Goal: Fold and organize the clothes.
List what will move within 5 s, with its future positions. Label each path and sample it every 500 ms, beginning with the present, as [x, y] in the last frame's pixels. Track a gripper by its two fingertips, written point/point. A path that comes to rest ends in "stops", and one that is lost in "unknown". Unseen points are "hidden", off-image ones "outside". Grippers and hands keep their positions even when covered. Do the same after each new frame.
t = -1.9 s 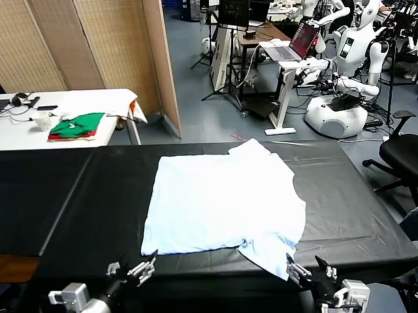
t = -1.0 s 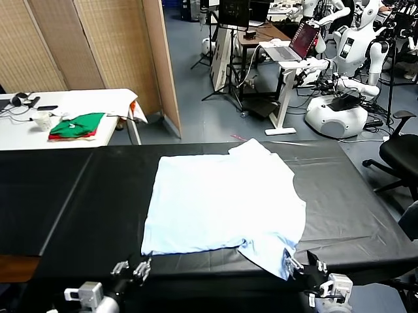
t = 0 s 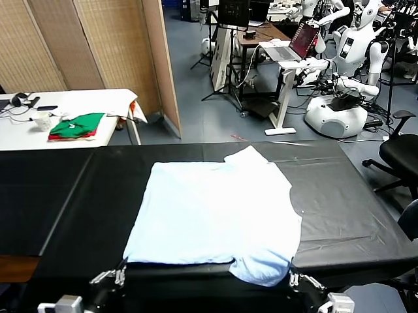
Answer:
light blue T-shirt: [219, 216] [218, 205] [216, 198] [214, 193] [214, 193] [214, 193] [214, 193] [210, 203] [201, 215] [197, 221] [196, 221]
robot's left gripper: [128, 256]/[131, 256] [125, 232]/[127, 231] [127, 210]/[130, 210] [131, 203]/[133, 203] [125, 204]/[146, 204] [124, 220]/[149, 220] [135, 222]/[141, 222] [128, 225]/[131, 225] [115, 242]/[117, 242] [90, 257]/[120, 259] [96, 220]/[124, 220]
robot's right gripper: [288, 249]/[285, 249] [285, 212]/[283, 212] [275, 195]/[273, 195] [271, 194]/[269, 194] [290, 201]/[265, 203] [291, 215]/[270, 217] [282, 222]/[279, 222] [286, 236]/[283, 236] [281, 244]/[276, 244] [293, 233]/[265, 237] [285, 195]/[260, 198]

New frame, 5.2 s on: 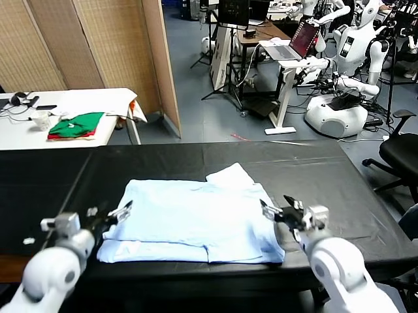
light blue T-shirt: [196, 221] [196, 221] [196, 221] [196, 221] [196, 221] [197, 219] [196, 220] [194, 228] [194, 231] stops
robot's left gripper: [108, 204]/[134, 203] [123, 184]/[145, 184] [124, 179]/[145, 178] [123, 181]/[143, 179] [134, 183]/[138, 183] [133, 178]/[135, 178] [126, 181]/[128, 181] [125, 203]/[127, 204] [120, 218]/[122, 218] [108, 226]/[126, 230] [107, 210]/[133, 211]
robot's right gripper: [276, 185]/[253, 189] [264, 170]/[243, 174] [253, 165]/[233, 170] [253, 167]/[234, 171] [245, 170]/[243, 171] [247, 158]/[245, 159] [262, 175]/[260, 175] [264, 205]/[262, 206] [263, 219]/[261, 220] [277, 204]/[256, 210] [281, 194]/[256, 197]

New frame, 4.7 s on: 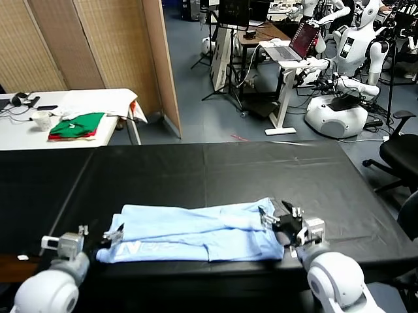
light blue T-shirt: [193, 233] [193, 233] [193, 233] [192, 231] [192, 230] [192, 230] [192, 230] [194, 230] [179, 230] [168, 228] [167, 226]
robot's left gripper: [100, 220]/[128, 224] [111, 207]/[137, 207] [119, 208]/[142, 207] [124, 208]/[126, 208] [108, 205]/[128, 206] [98, 217]/[125, 214] [103, 229]/[129, 224] [116, 231]/[130, 228] [116, 226]/[120, 226] [74, 209]/[79, 210] [132, 204]/[137, 204]
robot's right gripper: [283, 194]/[258, 199] [279, 196]/[255, 199] [275, 198]/[257, 200] [268, 198]/[266, 198] [284, 194]/[260, 196] [294, 205]/[268, 207] [290, 207]/[264, 209] [288, 207]/[262, 211] [290, 207]/[263, 210] [287, 212]/[261, 214] [294, 222]/[267, 223]

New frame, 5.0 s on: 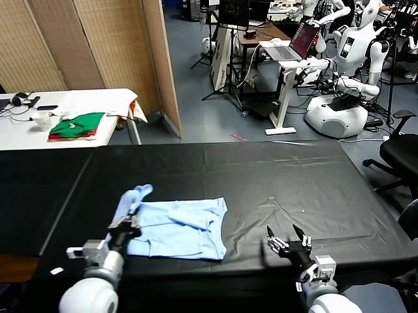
light blue T-shirt: [167, 226] [178, 228] [180, 228] [180, 229] [181, 229] [181, 229] [182, 229] [182, 229] [166, 226] [147, 223] [136, 221]
robot's left gripper: [132, 204]/[137, 204] [187, 208]/[191, 207] [200, 210]/[204, 210] [201, 217]/[207, 216] [190, 211]/[210, 203] [146, 206]/[172, 204] [139, 214]/[164, 210] [137, 222]/[157, 214] [146, 222]/[155, 216] [130, 209]/[133, 208] [77, 184]/[81, 185]
robot's right gripper: [294, 222]/[267, 223] [299, 223]/[272, 224] [295, 223]/[269, 223] [290, 220]/[264, 222] [269, 215]/[244, 220] [239, 210]/[215, 221] [248, 205]/[223, 214] [251, 200]/[225, 209] [251, 200]/[225, 208] [258, 201]/[231, 209] [262, 203]/[235, 209]

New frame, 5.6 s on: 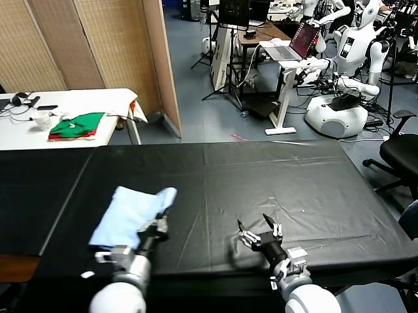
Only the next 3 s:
light blue T-shirt: [130, 218] [158, 223] [162, 224] [166, 224] [188, 225] [192, 226] [192, 226]
robot's left gripper: [155, 206]/[158, 206] [194, 210]/[205, 210] [167, 207]/[193, 208] [157, 210]/[184, 210] [150, 208]/[176, 206] [134, 213]/[161, 211] [121, 236]/[151, 236]
robot's right gripper: [263, 212]/[237, 217] [248, 217]/[223, 222] [221, 221]/[197, 227] [207, 224]/[203, 226] [233, 224]/[231, 225] [270, 212]/[244, 217] [301, 223]/[270, 227]

